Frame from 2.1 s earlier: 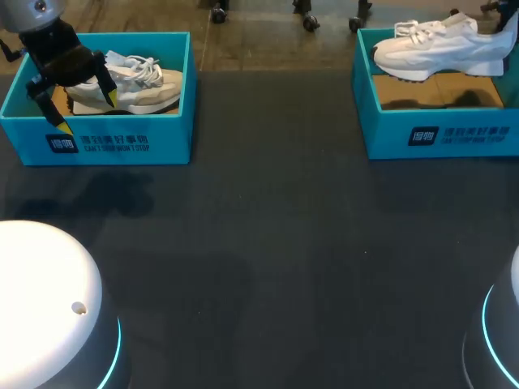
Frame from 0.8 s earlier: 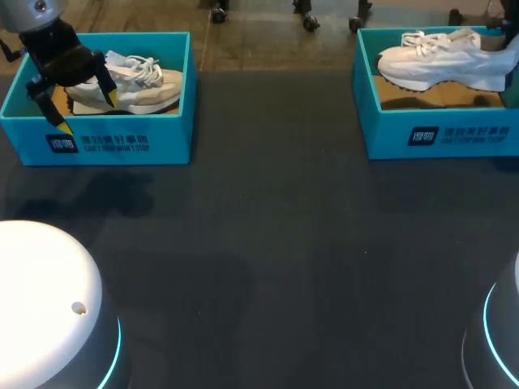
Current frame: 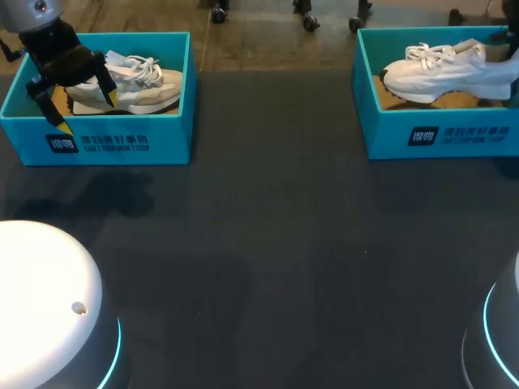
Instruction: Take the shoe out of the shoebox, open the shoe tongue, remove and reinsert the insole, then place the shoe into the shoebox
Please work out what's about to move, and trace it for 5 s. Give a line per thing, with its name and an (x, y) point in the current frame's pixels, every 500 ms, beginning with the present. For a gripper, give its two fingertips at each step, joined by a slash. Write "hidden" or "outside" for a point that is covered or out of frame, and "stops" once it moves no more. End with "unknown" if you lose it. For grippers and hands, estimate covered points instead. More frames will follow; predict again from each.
white sneaker: (453, 75) (447, 81) (446, 83) (447, 88) (448, 96) (448, 103) (446, 106) (445, 108) (447, 109) stops
robot's right gripper: (517, 69)/outside (511, 77)/(517, 75) (511, 79)/(517, 78) (517, 80)/outside (512, 90)/(517, 87) (515, 96)/outside (509, 101)/(515, 99) (508, 106)/(514, 104) (507, 110)/(513, 108) (509, 113)/(515, 111) (507, 115)/(517, 113)

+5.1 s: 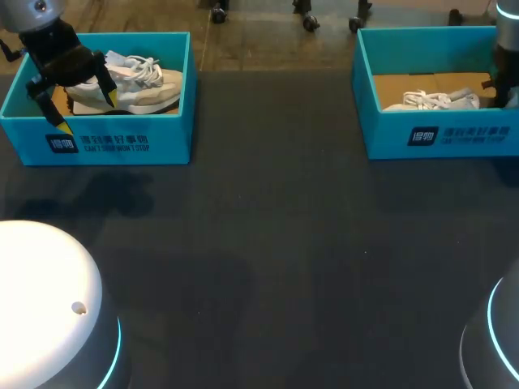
robot's left gripper: (110, 108)/(73, 132) (110, 108)/(73, 132) (110, 108)/(73, 132) (110, 108)/(73, 132) (110, 108)/(73, 132) (110, 108)/(73, 132) (112, 90)/(74, 109) (115, 76)/(76, 86) (118, 67)/(80, 77) (108, 54)/(71, 60) (93, 46)/(56, 49)
robot's right gripper: (505, 115)/outside (495, 109)/outside (489, 85)/outside (467, 74)/(509, 67) (451, 86)/(495, 83) stops

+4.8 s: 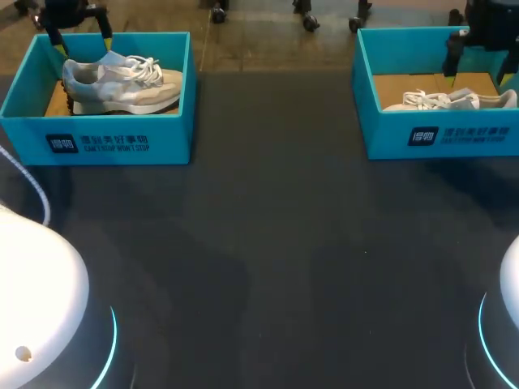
white and beige sneaker: (121, 87) (121, 87) (121, 87) (121, 87) (121, 87) (121, 87) (120, 84) (119, 81) (112, 69) (102, 49) (96, 34)
robot's left gripper: (106, 48)/(69, 53) (86, 42)/(49, 45) (76, 55)/(40, 57) (85, 70)/(50, 71) (86, 77)/(53, 80) (87, 85)/(59, 88) (83, 89)/(65, 91) (73, 89)/(66, 89) (61, 80)/(55, 80) (50, 56)/(44, 56) (39, 38)/(32, 37)

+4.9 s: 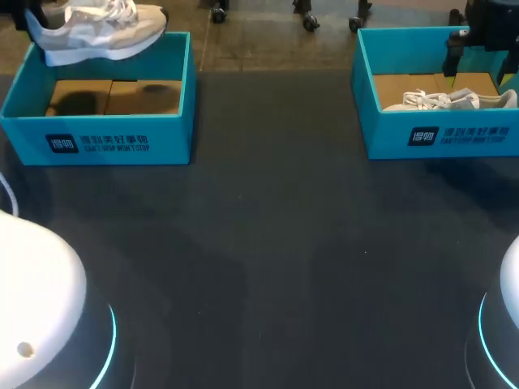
white and beige sneaker: (96, 32) (96, 45) (101, 66) (126, 121) (158, 173) (172, 192) (217, 249) (246, 264) (270, 270) (283, 274) (291, 276)
robot's left gripper: (40, 39)/(34, 39) (34, 40)/(26, 40) (36, 75)/(28, 74) (51, 127)/(43, 126) (84, 172)/(76, 170) (90, 183)/(82, 181) (139, 232)/(131, 230) (165, 251)/(158, 249) (191, 260)/(184, 258) (206, 265)/(198, 263) (216, 267)/(208, 265)

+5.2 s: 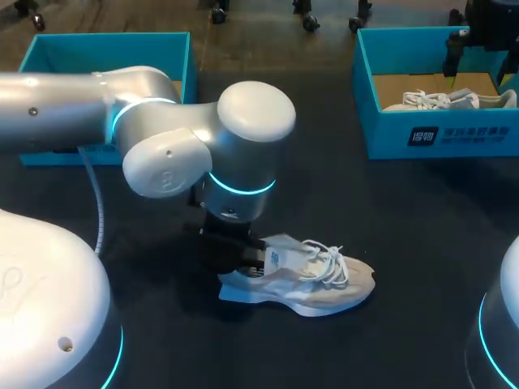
robot's left gripper: (220, 267)/(211, 265) (237, 267)/(197, 259) (219, 251)/(171, 246) (183, 233)/(133, 240) (156, 221)/(108, 241) (154, 221)/(108, 248) (143, 206)/(109, 242) (138, 232)/(113, 269) (144, 237)/(121, 269) (155, 244)/(136, 277) (161, 253)/(145, 287)

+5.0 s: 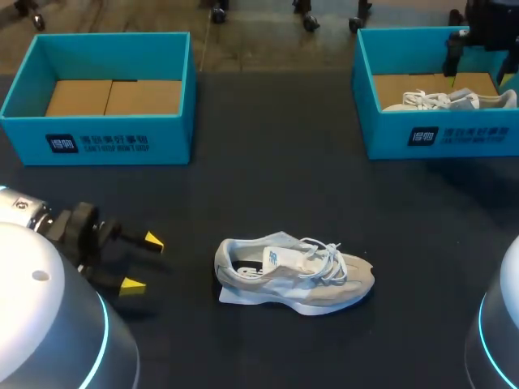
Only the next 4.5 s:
robot's left gripper: (161, 253)/(145, 287) (179, 247)/(167, 281) (185, 249)/(174, 283) (199, 256)/(192, 292) (214, 255)/(210, 291) (222, 253)/(218, 289) (226, 253)/(223, 288) (230, 253)/(227, 288) (235, 254)/(231, 290) (241, 255)/(238, 291)

